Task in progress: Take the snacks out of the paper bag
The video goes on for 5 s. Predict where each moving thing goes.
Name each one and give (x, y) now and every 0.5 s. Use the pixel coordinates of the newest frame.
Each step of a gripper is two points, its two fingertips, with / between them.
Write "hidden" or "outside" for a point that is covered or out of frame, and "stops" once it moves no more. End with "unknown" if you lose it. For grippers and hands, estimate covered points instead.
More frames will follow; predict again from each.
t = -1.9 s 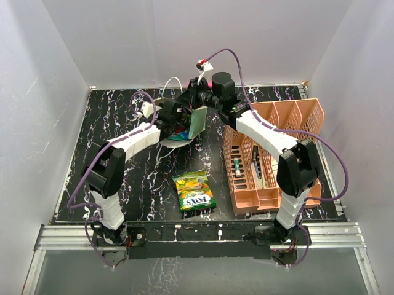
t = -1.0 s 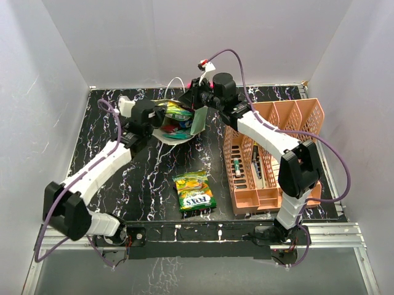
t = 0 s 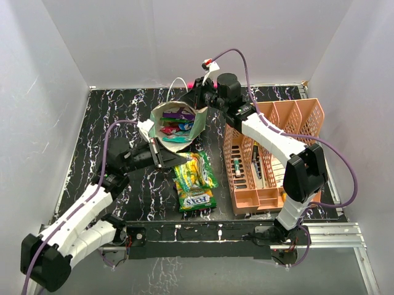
yellow-green candy packet: (196, 171) (202, 186) (200, 189) (199, 192) stops
robot's left gripper: (187, 160)/(187, 160) (198, 173)/(199, 172) (193, 182)/(193, 182) (187, 187)/(188, 187) (185, 187)/(186, 187) (181, 189)/(185, 188) (175, 188)/(183, 186) (169, 154)/(176, 153) (180, 127)/(187, 130) (178, 116)/(183, 120) (178, 111)/(183, 115)

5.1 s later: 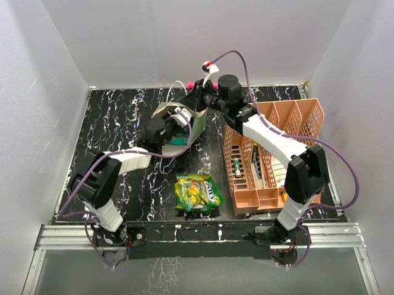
purple candy packet: hidden (182, 118) (182, 117) hidden hidden (186, 129) (185, 124) (184, 120) stops
robot's left gripper: (177, 112)/(183, 117) (173, 114)/(180, 121) (173, 113)/(180, 120) (177, 112)/(177, 112) (177, 118)/(177, 119) (179, 132)/(180, 133) (175, 130)/(181, 138) (176, 123)/(185, 137) (182, 122)/(190, 135) (184, 123)/(190, 134) (188, 118)/(191, 123)

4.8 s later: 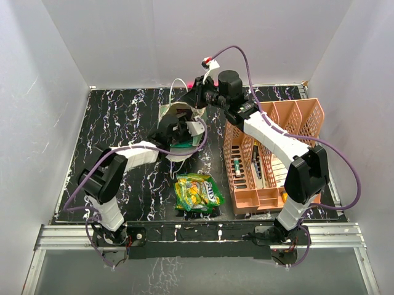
purple candy packet: (183, 119) hidden hidden (183, 130) (175, 134) (195, 160) (211, 182) (201, 190) (193, 188) (188, 185) (193, 185)
robot's left gripper: (186, 121)/(190, 129) (189, 119)/(189, 120) (186, 121)/(187, 122) (181, 125)/(182, 126) (167, 126)/(168, 127) (191, 152)/(191, 151) (209, 172)/(209, 171) (191, 183)/(192, 182) (179, 187)/(179, 186) (178, 190)/(179, 190) (181, 189)/(182, 188)

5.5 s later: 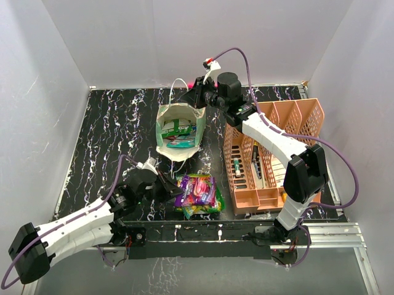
green paper bag: (180, 131) (180, 131) (180, 131) (180, 131) (181, 131) (182, 131) (182, 130) (182, 130) (182, 129) (182, 128) (185, 120)
purple candy packet: (195, 191) (197, 188) (200, 173) (206, 157) stops
teal candy packet: (181, 141) (181, 141) (181, 141) (181, 141) hidden (181, 141) (181, 141) (181, 141) (181, 141) (183, 140) (185, 134)
robot's left gripper: (183, 191)/(183, 191) (182, 191)/(185, 189) (179, 193)/(184, 189) (172, 177)/(183, 173) (184, 142)/(194, 150) (182, 126)/(189, 134) (178, 122)/(186, 132) (179, 122)/(183, 128) (181, 122)/(182, 123) (177, 118)/(177, 119) (168, 111)/(168, 112)
robot's right gripper: (182, 96)/(182, 96) (182, 96)/(183, 96) (182, 96)/(183, 96) (182, 97)/(182, 97) (181, 97)/(182, 96) (181, 95)/(181, 95) (182, 94)/(182, 94) (182, 94)/(182, 94) (182, 94)/(182, 94) (185, 90)/(185, 90) (194, 81)/(195, 81)

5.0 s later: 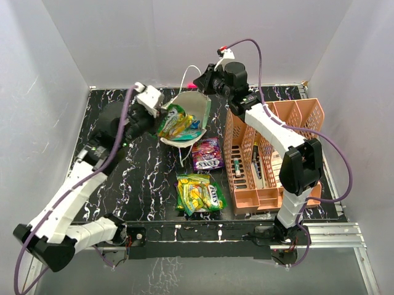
green paper bag: (185, 120) (185, 120) (185, 120) (185, 120) (183, 122) (179, 132) stops
second yellow-green candy packet: (174, 122) (147, 152) (157, 175) (157, 187) (151, 192) stops
teal candy packet: (185, 134) (185, 134) (185, 134) (185, 134) (185, 135) (183, 141) (184, 142) hidden hidden hidden (184, 139)
robot's left gripper: (167, 111)/(168, 111) (142, 140)/(143, 140) (159, 171)/(160, 170) (148, 176)/(149, 176) (128, 185)/(140, 178) (151, 145)/(166, 142) (182, 154)/(189, 161) (181, 141)/(184, 149) (178, 140)/(181, 152) (180, 138)/(181, 140) (176, 132)/(176, 133)
robot's right gripper: (194, 81)/(195, 81) (195, 81)/(195, 81) (194, 83)/(195, 83) (194, 84)/(194, 84) (192, 86)/(192, 86) (171, 118)/(171, 118) (177, 111)/(177, 111) (177, 110)/(177, 110) (177, 108)/(177, 107) (178, 107)/(178, 107) (180, 100)/(181, 100)

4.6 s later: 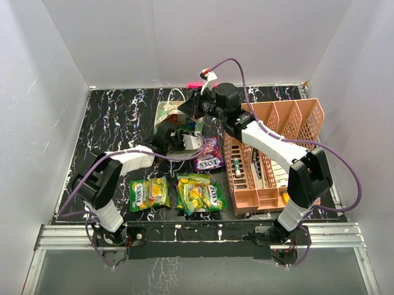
green paper bag: (179, 130) (179, 133) (186, 126) (189, 121) (189, 120) (188, 121) (185, 124) (178, 132) stops
teal candy packet: hidden (184, 139) (172, 132) (149, 159) (138, 188) (136, 191) (143, 192) stops
small red snack packet: (172, 120) hidden hidden (180, 132) (180, 132) (180, 132) (178, 131) (177, 131) (176, 129) stops
small blue snack packet: (190, 125) (193, 133) (192, 134) (193, 135) (194, 135) (194, 135) (193, 135) (191, 137) (190, 136) (189, 133) (188, 133)
robot's left gripper: (180, 137)/(181, 139) (174, 133)/(175, 134) (157, 120)/(158, 121) (141, 162)/(142, 162) (129, 170)/(130, 170) (142, 176)/(143, 176) (153, 178)/(165, 176) (161, 155)/(175, 156) (187, 152)/(190, 156) (187, 144)/(190, 147) (182, 133)/(192, 138)
robot's right gripper: (178, 107)/(179, 107) (181, 99)/(181, 99) (188, 93)/(189, 93) (204, 83)/(204, 83) (202, 84)/(203, 84) (201, 84)/(201, 84) (192, 89)/(192, 89) (174, 124)/(174, 124) (175, 117)/(175, 117) (174, 111)/(174, 110) (174, 111)/(174, 111)

